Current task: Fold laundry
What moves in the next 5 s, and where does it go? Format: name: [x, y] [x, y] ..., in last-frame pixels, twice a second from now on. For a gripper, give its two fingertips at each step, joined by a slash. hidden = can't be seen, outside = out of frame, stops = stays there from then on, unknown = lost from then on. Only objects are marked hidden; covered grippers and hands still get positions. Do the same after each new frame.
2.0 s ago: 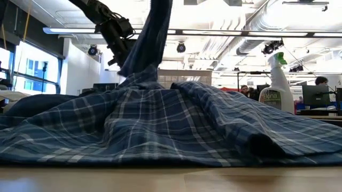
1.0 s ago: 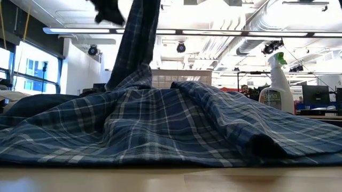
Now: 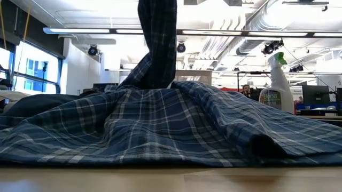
blue plaid shirt: [173, 122] [172, 122] [171, 123] [171, 123] [172, 124] [173, 125] [173, 126] [176, 132] [181, 130] stops
robot's left gripper: outside outside outside outside outside outside outside outside outside [116, 53]/[120, 49] [125, 93]/[132, 93]
robot's right gripper: outside outside [185, 10]/[195, 28] [321, 113]/outside outside outside [287, 127]/[312, 140] outside outside outside [281, 27]/[291, 43]

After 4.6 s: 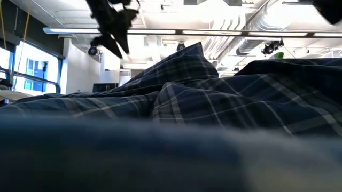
robot's left gripper: [123, 60]/[129, 56] [125, 97]/[133, 97] [135, 109]/[142, 107] [155, 75]/[155, 75] [151, 62]/[151, 62] [129, 109]/[136, 108] [148, 108]/[148, 108] [170, 54]/[170, 54] [169, 62]/[169, 62] [157, 50]/[159, 49] [156, 45]/[158, 44]
robot's right gripper: outside [277, 29]/[286, 44] [243, 37]/[254, 50] [222, 65]/[233, 74] [218, 62]/[227, 69] [217, 65]/[226, 72] [217, 65]/[225, 72] [208, 51]/[212, 60] [190, 95]/[198, 100] [187, 79]/[193, 87] [190, 102]/[195, 107]

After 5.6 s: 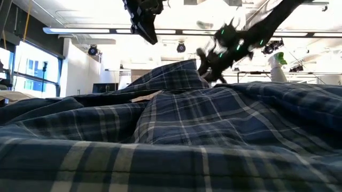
robot's left gripper: [154, 45]/[155, 43] [114, 71]/[117, 68] [70, 103]/[82, 100] [102, 104]/[103, 103] [142, 6]/[142, 6] outside outside outside outside outside outside
robot's right gripper: [192, 78]/[195, 81] [217, 52]/[220, 56] [222, 55]/[226, 58] [223, 56]/[225, 58] [215, 42]/[216, 46] outside outside [158, 85]/[165, 89] [133, 61]/[136, 66] [164, 90]/[168, 94] [132, 79]/[135, 85]

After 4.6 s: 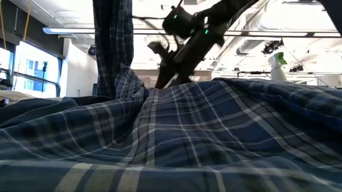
robot's left gripper: outside outside outside outside outside outside [102, 26]/[107, 18] [111, 92]/[120, 85] [151, 47]/[152, 40] [117, 81]/[122, 77] [131, 105]/[138, 99]
robot's right gripper: [154, 96]/[158, 99] [149, 87]/[153, 91] [203, 22]/[207, 29] outside outside outside outside outside stops

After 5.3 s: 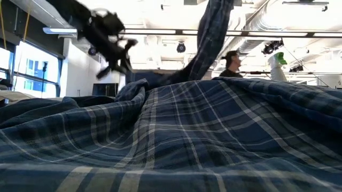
robot's left gripper: [135, 77]/[136, 76] [135, 56]/[135, 56] [146, 93]/[146, 93] [146, 86]/[146, 86] [168, 84]/[168, 84] [160, 90]/[163, 86] [137, 81]/[143, 77] [129, 104]/[137, 103] [141, 101]/[141, 101] [130, 89]/[132, 88] [121, 104]/[130, 104]

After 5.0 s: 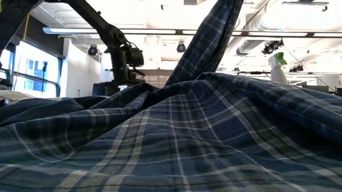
blue plaid shirt: [179, 131] [179, 131] [179, 131] [180, 123] [178, 124] [177, 124] stops
robot's left gripper: [121, 104]/[130, 104] [129, 114]/[136, 113] [146, 83]/[146, 82] [156, 42]/[156, 42] [140, 80]/[142, 80] [133, 72]/[137, 72] [131, 47]/[134, 46] [138, 25]/[135, 24] [142, 58]/[138, 58] [122, 52]/[122, 52] [134, 49]/[134, 49]

